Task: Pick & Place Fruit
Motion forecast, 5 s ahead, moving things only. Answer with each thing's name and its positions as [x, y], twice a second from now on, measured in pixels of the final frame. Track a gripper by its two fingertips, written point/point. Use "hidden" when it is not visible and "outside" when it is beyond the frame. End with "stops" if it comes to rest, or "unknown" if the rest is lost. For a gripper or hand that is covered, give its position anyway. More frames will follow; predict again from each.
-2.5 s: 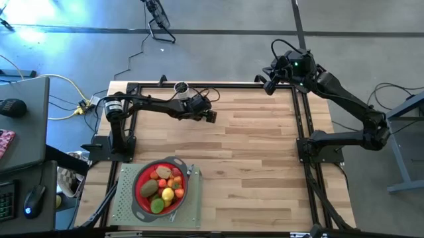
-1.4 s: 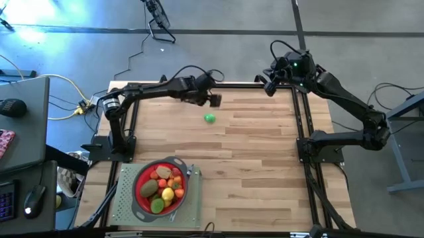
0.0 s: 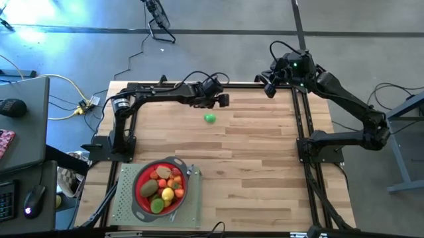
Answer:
robot's left gripper: [213, 103]/[225, 102] [217, 100]/[225, 100] [215, 103]/[223, 102] [213, 111]/[221, 110] [213, 119]/[221, 118] [210, 129]/[218, 129] [210, 119]/[218, 118] [214, 117]/[221, 122] [216, 120]/[218, 128] [213, 117]/[214, 125] [211, 114]/[213, 121]

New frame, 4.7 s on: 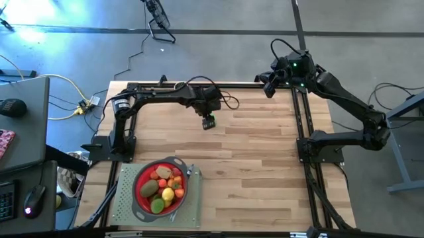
green toy fruit: [211, 121] hidden hidden [211, 122] [211, 122] [210, 121] hidden hidden hidden [209, 108] [193, 133]
robot's left gripper: [211, 114]/[213, 122] [212, 111]/[214, 119] [211, 109]/[216, 121] [210, 115]/[215, 126] [211, 118]/[215, 129] [210, 117]/[214, 126] [210, 119]/[213, 125] [211, 116]/[215, 121] [213, 111]/[218, 114] [212, 99]/[215, 101] [200, 109]/[202, 110]

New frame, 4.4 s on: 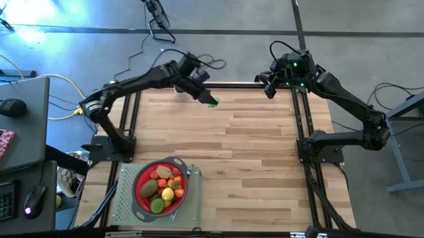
green toy fruit: [213, 102] [196, 128] [179, 153] [167, 175] [171, 185] [169, 195] [169, 200] stops
robot's left gripper: [214, 102]/[217, 104] [203, 102]/[206, 103] [184, 145]/[187, 148] [164, 169]/[169, 174] [170, 183]/[176, 188] [166, 191]/[173, 197] [162, 189]/[171, 197] [170, 176]/[175, 180] [176, 131]/[181, 134] [193, 111]/[202, 114] [192, 92]/[201, 93]

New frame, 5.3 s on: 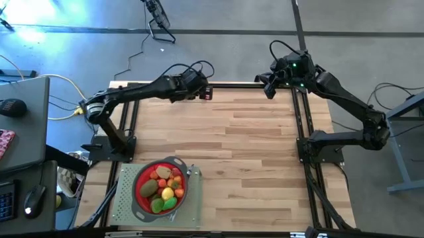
robot's left gripper: [194, 90]/[203, 91] [203, 95]/[212, 96] [203, 101]/[211, 102] [201, 99]/[210, 99] [202, 99]/[210, 99] [200, 99]/[207, 95] [202, 102]/[209, 97] [206, 97]/[214, 93] [200, 96]/[208, 93] [202, 95]/[206, 93] [207, 96]/[208, 96]

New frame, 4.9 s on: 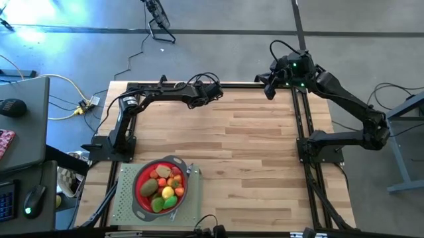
robot's left gripper: [206, 96]/[208, 95] [222, 96]/[222, 96] [214, 80]/[214, 80] [209, 78]/[209, 78] [222, 82]/[222, 82] [222, 74]/[222, 74] [209, 81]/[209, 81] [196, 83]/[196, 83] [178, 79]/[178, 79] stops
robot's right gripper: [259, 77]/[259, 77] [259, 77]/[259, 77] [259, 77]/[259, 77] [259, 77]/[259, 77] [259, 77]/[259, 77] [247, 92]/[247, 92] [224, 99]/[224, 99] [217, 96]/[217, 96] [212, 101]/[212, 101] [210, 92]/[210, 92] [212, 85]/[212, 85]

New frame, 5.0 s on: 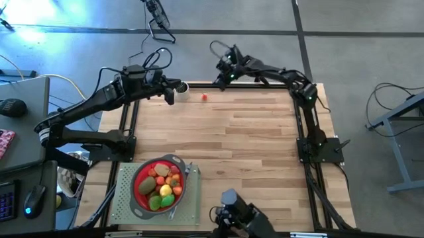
robot's left gripper: [180, 80]/[180, 80] [180, 80]/[180, 80] [180, 80]/[180, 80] [186, 84]/[186, 84] [193, 85]/[193, 85] [196, 86]/[196, 86] [207, 81]/[207, 81] [210, 71]/[210, 71] [213, 67]/[213, 67] [213, 72]/[213, 72] [211, 74]/[211, 74]
robot's right gripper: [212, 85]/[212, 85] [206, 90]/[206, 90] [211, 95]/[212, 95] [215, 85]/[215, 85] [222, 84]/[222, 83] [235, 86]/[235, 86] [252, 70]/[252, 70] [255, 75]/[255, 75] [257, 72]/[257, 72] [260, 70]/[260, 70] [260, 69]/[260, 69]

